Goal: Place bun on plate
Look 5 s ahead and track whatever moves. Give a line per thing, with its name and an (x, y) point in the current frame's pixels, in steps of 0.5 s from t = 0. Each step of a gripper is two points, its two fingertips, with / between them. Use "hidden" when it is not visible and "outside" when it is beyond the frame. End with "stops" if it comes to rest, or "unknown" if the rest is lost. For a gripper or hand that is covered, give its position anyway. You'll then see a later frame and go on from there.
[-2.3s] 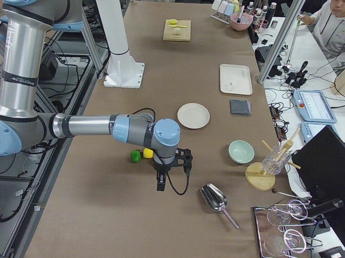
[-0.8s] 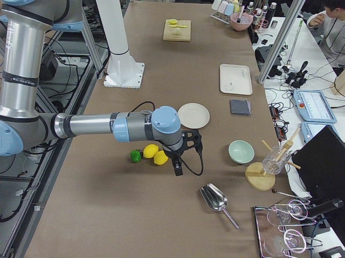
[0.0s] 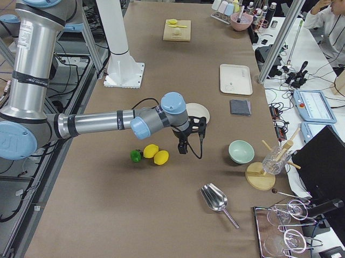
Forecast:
round cream plate: (194, 116) (194, 116) (194, 116) (194, 111) (196, 103) (194, 88) (191, 70) (188, 70) (186, 71) (184, 71) hidden
robot's left gripper: outside outside outside outside outside outside outside outside outside/(199, 1) (194, 13)/(191, 16) (183, 23)/(181, 26)
robot's right gripper: (188, 135)/(186, 152) (194, 129)/(191, 143) (196, 121)/(193, 132) (191, 124)/(190, 131) (191, 120)/(191, 121) (192, 95)/(192, 95) (184, 79)/(183, 79) (178, 78)/(177, 79) (187, 70)/(182, 78) (203, 79)/(200, 90) (201, 97)/(200, 110)

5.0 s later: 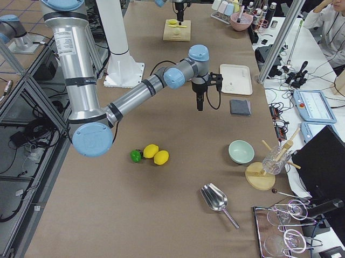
small pale bun: (177, 31) (177, 31) (177, 31) (178, 34) (180, 46) (183, 57) (183, 63) (183, 66) (182, 68) stops
robot's left gripper: (183, 23)/(180, 26) (179, 29)/(177, 33) (178, 32)/(177, 34) (179, 34)/(179, 34) (185, 41)/(184, 41) (187, 56)/(187, 56) (182, 69)/(182, 69) (182, 69)/(181, 70) (182, 67)/(181, 69) (185, 55)/(184, 59) (195, 29)/(193, 35)
robot's right gripper: (201, 98)/(200, 110) (198, 103)/(198, 116) (198, 104)/(197, 118) (197, 113)/(197, 127) (189, 140)/(190, 158) (176, 161)/(177, 181) (172, 164)/(173, 184) (172, 164)/(173, 184) (170, 165)/(171, 186) (167, 168)/(166, 188) (165, 170)/(164, 191)

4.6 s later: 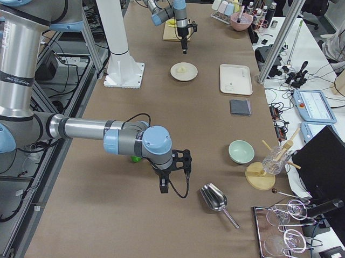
robot's left gripper: (186, 51)/(185, 55) (198, 22)/(195, 29) outside/(202, 4) outside outside stops
robot's right gripper: (166, 168)/(166, 188) (164, 171)/(164, 191) stops

